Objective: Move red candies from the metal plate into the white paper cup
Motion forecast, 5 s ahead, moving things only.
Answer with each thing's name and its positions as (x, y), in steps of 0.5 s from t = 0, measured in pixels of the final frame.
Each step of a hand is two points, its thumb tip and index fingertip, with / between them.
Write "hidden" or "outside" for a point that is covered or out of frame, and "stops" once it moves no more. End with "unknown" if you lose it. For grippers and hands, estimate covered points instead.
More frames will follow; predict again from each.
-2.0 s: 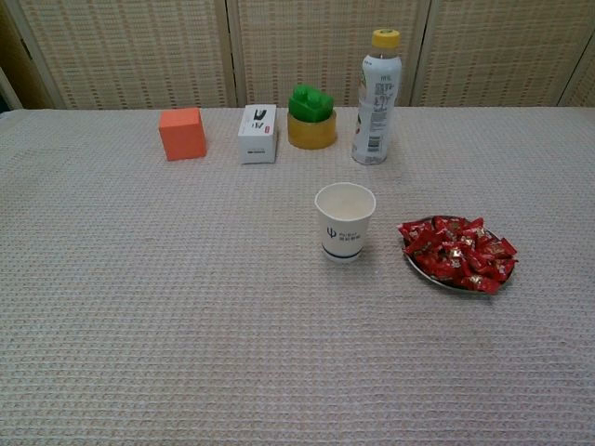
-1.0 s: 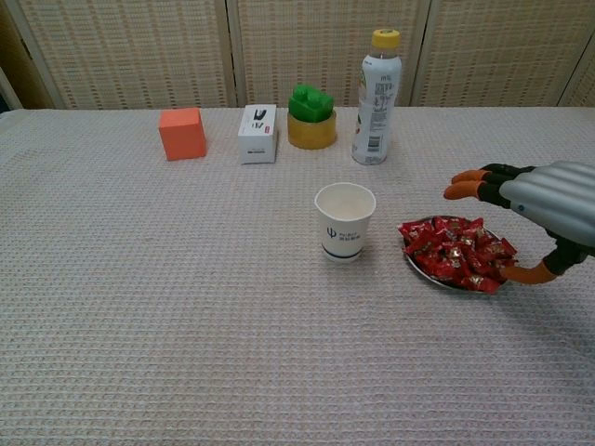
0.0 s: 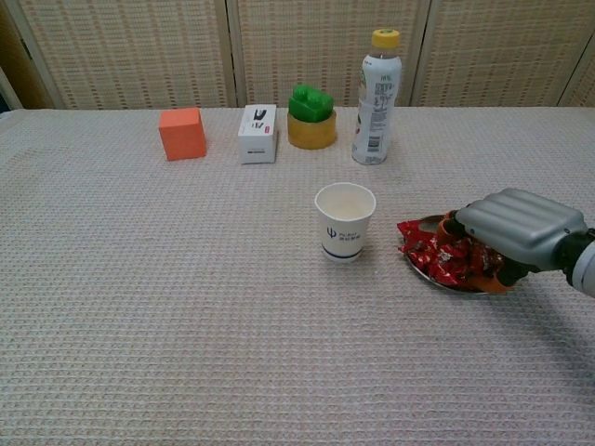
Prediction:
red wrapped candy: (452, 246) (448, 252) (446, 249) (445, 238) (418, 193) (359, 171) (337, 180) hidden hidden hidden hidden
red wrapped candy: (471, 243) (467, 248) (464, 245) (461, 231) (437, 191) (396, 214) (391, 245) stops
red wrapped candy: (415, 247) (388, 265) stops
red wrapped candy: (493, 282) (513, 286) (504, 294) stops
red wrapped candy: (451, 257) (445, 259) (444, 254) (450, 244) stops
robot hand: (468, 281)/(443, 245) (458, 275)/(442, 247) (450, 268)/(439, 242) (446, 251)/(436, 232) (415, 206)/(410, 187) (360, 179)/(356, 159) (342, 189)/(330, 163) (363, 195)/(326, 145) (442, 221)/(385, 153) (465, 264)/(404, 202) (463, 270)/(404, 220)

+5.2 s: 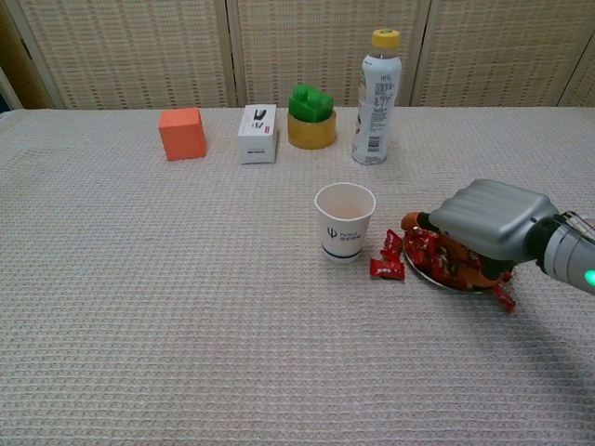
red wrapped candy: (448, 245) (443, 247) (444, 249) (456, 253) (466, 252) (473, 241) (427, 191) (374, 183) (341, 193) (343, 216) (343, 216)
red wrapped candy: (420, 255) (421, 256) (423, 257) (432, 263) (430, 260) (430, 259) stops
red wrapped candy: (442, 269) (439, 269) (439, 269) (452, 274) (460, 274) (453, 271) (445, 270) stops
robot hand: (462, 272)/(403, 229) (452, 269)/(412, 248) (449, 267)/(419, 251) (465, 273)/(437, 251) (472, 273)/(450, 250) (471, 260)/(459, 240) (412, 206)/(416, 196) (368, 199)/(366, 184) (345, 199)/(331, 176) (377, 208)/(344, 170) (435, 242)/(389, 197)

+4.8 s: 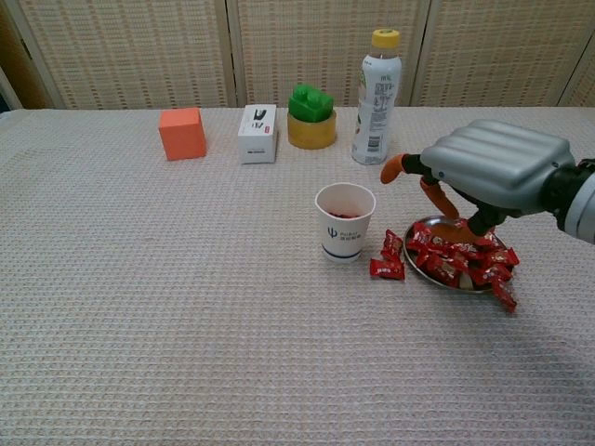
red wrapped candy: (387, 269) (387, 269) (387, 269) (388, 270) (391, 270) (397, 252) (378, 199) (339, 199) (344, 214) stops
robot hand: (432, 229)/(384, 182) (439, 262)/(396, 220) (410, 274)/(383, 249) (404, 282)/(382, 260) (403, 282)/(385, 263) (404, 260)/(390, 245) (384, 210)/(371, 193) (352, 208)/(338, 188) (396, 211)/(365, 175) (414, 246)/(384, 214) (400, 262)/(377, 239)

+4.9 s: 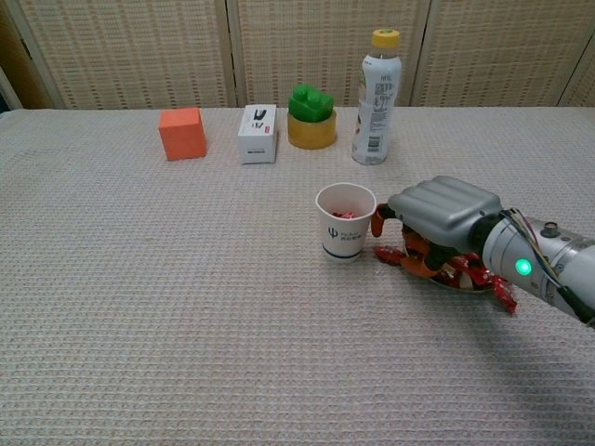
metal plate of candies: (458, 254) (459, 254) (463, 251) (463, 253) (463, 253) (463, 253) (463, 253) (463, 253) (461, 251) (454, 244) (453, 240)
red wrapped candy: (390, 256) (390, 256) (398, 247) (394, 206) (344, 191) (339, 214) stops
red wrapped candy: (504, 296) (504, 296) (507, 297) (490, 302) stops
red wrapped candy: hidden hidden hidden (429, 253) (429, 253) (429, 253) (429, 253) (429, 253) (426, 250) (417, 238) (414, 234)
red wrapped candy: hidden hidden hidden (466, 247) (466, 247) (466, 247) (466, 247) (466, 247) (464, 246) (459, 241) (457, 238)
robot hand: (401, 261)/(377, 236) (395, 267)/(381, 251) (402, 256)/(390, 243) (397, 217)/(387, 201) (351, 200)/(335, 178) (389, 224)/(354, 177) (517, 287)/(476, 250) (586, 328)/(534, 284) (560, 327)/(513, 286) (530, 314)/(498, 286) (515, 315)/(492, 294)

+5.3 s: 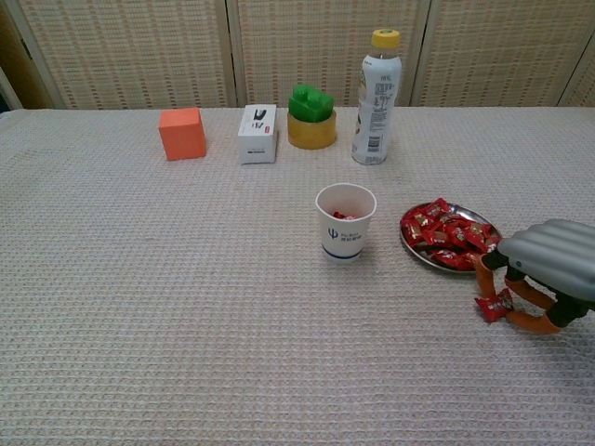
red wrapped candy: (495, 306) (466, 239) (375, 195) (343, 209) (345, 216) stops
red wrapped candy: (413, 232) (413, 232) (413, 232) (413, 232) (413, 232) (413, 232) (413, 234) (416, 242) (418, 242) (387, 218) (348, 189)
robot hand: (507, 316)/(489, 298) (473, 250)/(460, 230) (381, 203)/(371, 185) (358, 204)/(340, 173) (401, 211)/(369, 156) (433, 238)/(401, 190) (429, 251)/(403, 219) (426, 256)/(409, 234) (425, 255)/(413, 233) (391, 232)/(383, 209) (349, 204)/(344, 179)

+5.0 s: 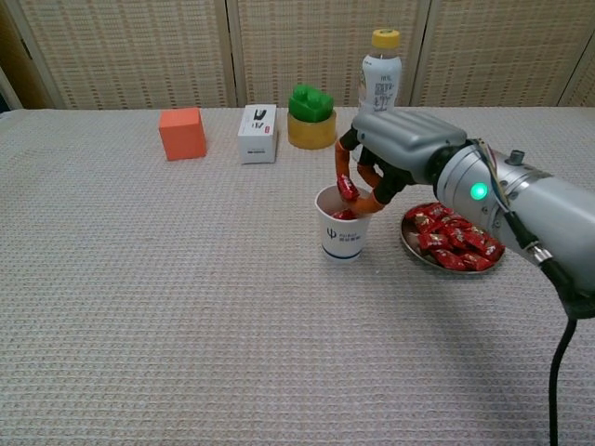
red wrapped candy: (348, 189) (332, 207) stops
red wrapped candy: (455, 237) (455, 237) (455, 237) (453, 237) (443, 235) (439, 234) (445, 231) (451, 221) (408, 196) (354, 190) (353, 188)
red wrapped candy: (448, 260) (448, 260) (448, 260) (443, 258) (435, 255) (429, 252) (426, 261) (421, 278) stops
robot hand: (349, 204)/(344, 179) (380, 201)/(355, 158) (456, 233)/(430, 200) (455, 259)/(426, 229) (445, 258)/(422, 232) (439, 256)/(422, 233) (440, 250)/(431, 231) (437, 234)/(441, 220) (398, 211)/(398, 193) (345, 204)/(340, 183) (348, 203)/(324, 165)

